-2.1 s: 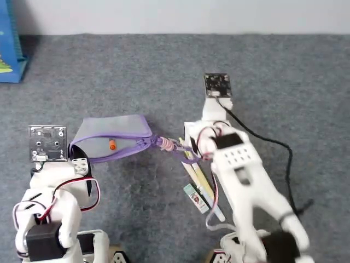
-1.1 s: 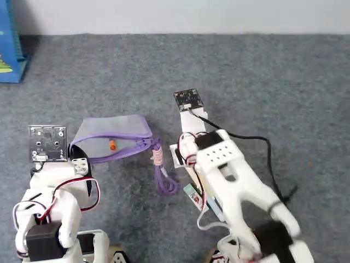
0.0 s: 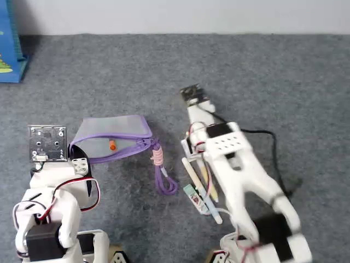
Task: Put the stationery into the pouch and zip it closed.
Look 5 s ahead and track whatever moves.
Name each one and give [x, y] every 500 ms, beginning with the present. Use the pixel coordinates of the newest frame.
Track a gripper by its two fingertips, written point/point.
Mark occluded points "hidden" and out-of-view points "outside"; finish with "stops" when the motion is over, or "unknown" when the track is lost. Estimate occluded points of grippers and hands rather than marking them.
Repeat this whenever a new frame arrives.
yellow pen: [202, 167] [199, 153] [163, 157] [144, 154] [136, 148] [128, 142] [108, 141] stops
orange and black pen: [112, 139] [112, 139] [112, 139] [112, 139] [111, 139] [110, 140] [96, 138] stops
right gripper: [191, 147]/[197, 145] [185, 142]/[198, 137] [148, 150]/[159, 139] [129, 148]/[139, 136] [122, 140]/[132, 128] [114, 132]/[125, 121] [120, 134]/[139, 113] [181, 150]/[201, 141] [181, 174]/[202, 163] [186, 173]/[199, 166] [189, 171]/[198, 167]

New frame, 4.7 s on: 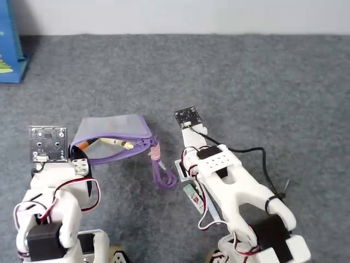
yellow pen: [108, 141] [108, 141] [108, 141] [108, 141] [108, 141] [109, 141] [112, 140] [118, 136] [122, 133] stops
white and pale blue pen: [202, 191] [203, 192] [198, 182] [179, 167] [149, 157] [122, 140] [111, 136] stops
mint green eraser: [195, 199] [194, 199] [194, 199] [194, 199] hidden hidden hidden hidden [194, 199] [191, 201] [188, 202]
right gripper: [188, 173]/[199, 167] [189, 170]/[197, 166] [184, 159]/[192, 155] [161, 147]/[172, 140] [135, 142]/[148, 132] [113, 130]/[128, 119] [108, 127]/[128, 113] [136, 145]/[163, 127] [177, 179]/[197, 171] [182, 189]/[198, 183] [178, 192]/[191, 187]

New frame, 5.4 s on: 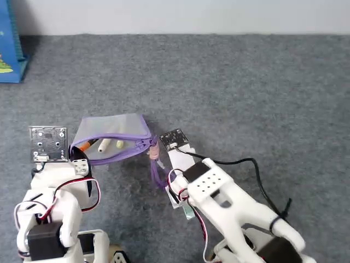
yellow pen: [121, 133] [121, 133] [121, 133] [121, 133] [121, 133] [122, 130] [123, 127] stops
white and pale blue pen: [111, 136] [111, 136] [111, 136] [111, 136] [111, 136] [108, 134] [105, 132] stops
mint green eraser: [185, 204] [165, 161] [132, 142] [122, 142] [112, 142] [110, 140] stops
right gripper: [176, 195]/[186, 190] [157, 163]/[169, 155] [126, 145]/[140, 135] [117, 146]/[131, 135] [106, 144]/[118, 134] [108, 146]/[123, 132] [116, 147]/[135, 131] [140, 145]/[160, 132] [151, 144]/[170, 134] [154, 143]/[169, 136] [156, 142]/[169, 139]

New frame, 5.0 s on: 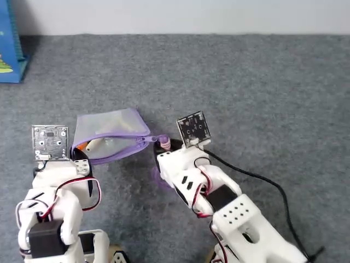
yellow pen: [125, 127] [127, 128] [129, 130] [131, 131] [132, 131] [134, 132] stops
mint green eraser: [109, 139] [110, 133] [110, 127] [110, 123] [111, 123] stops
right gripper: [156, 142]/[169, 139] [160, 151]/[172, 148] [164, 160]/[176, 157] [166, 167]/[179, 162] [166, 170]/[183, 163] [167, 173]/[186, 163] [162, 174]/[183, 162] [156, 169]/[176, 157] [156, 164]/[173, 155] [155, 162]/[168, 154] [156, 164]/[167, 158]

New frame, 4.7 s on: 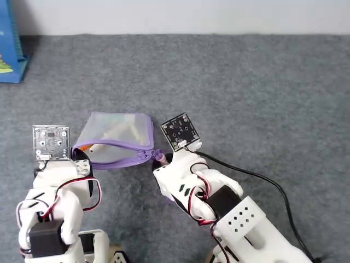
mesh pouch with purple zipper: [116, 141] [116, 140] [124, 139] [141, 141] [149, 154] [150, 147] [151, 127] [149, 118] [152, 125] [150, 133] [146, 136]
yellow pen: [135, 132] [135, 133] [141, 134] [151, 138] [147, 150] [142, 145] [148, 135] [151, 135] [153, 141] [151, 145] [147, 145]
white and pale blue pen: [110, 135] [110, 134] [118, 131] hidden [131, 158] [133, 147] [140, 135] [143, 132] [147, 137] [145, 143] [140, 144]
orange and black pen: [100, 139] [100, 136] [109, 132] hidden [128, 167] [130, 157] [133, 135] [132, 124] [135, 128] [133, 135] [127, 135]
left gripper: [72, 147]/[76, 147] [72, 144]/[76, 144] [87, 136]/[100, 139] [130, 112]/[159, 122] [159, 94]/[192, 107] [127, 100]/[164, 110] [89, 123]/[131, 131] [86, 138]/[128, 146] [94, 137]/[133, 145] [109, 139]/[149, 151] [104, 136]/[146, 146]
right gripper: [155, 161]/[166, 154] [156, 167]/[167, 161] [161, 172]/[171, 167] [168, 171]/[179, 166] [176, 166]/[188, 162] [179, 145]/[191, 143] [174, 110]/[187, 107] [166, 90]/[179, 86] [167, 105]/[178, 100] [164, 123]/[174, 116] [159, 127]/[169, 121]

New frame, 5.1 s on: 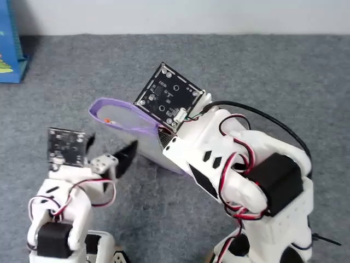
mesh pouch with purple zipper: [145, 136] [144, 142] [139, 151] [137, 151] [135, 150] [132, 150] stops
yellow pen: [146, 144] [147, 151] [142, 159] [140, 159] [137, 159] [135, 160] stops
left gripper: [95, 133]/[138, 140] [76, 112]/[119, 114] [78, 158]/[127, 167] [106, 167]/[153, 192] [103, 160]/[143, 178] [100, 153]/[134, 165] [97, 146]/[125, 151] [97, 146]/[129, 152] [97, 145]/[133, 153] [106, 143]/[136, 152] [109, 146]/[128, 147]
right gripper: [159, 127]/[169, 121] [142, 140]/[152, 132] [135, 138]/[144, 131] [131, 136]/[141, 129] [133, 137]/[142, 130] [135, 138]/[144, 132] [136, 139]/[145, 133] stops

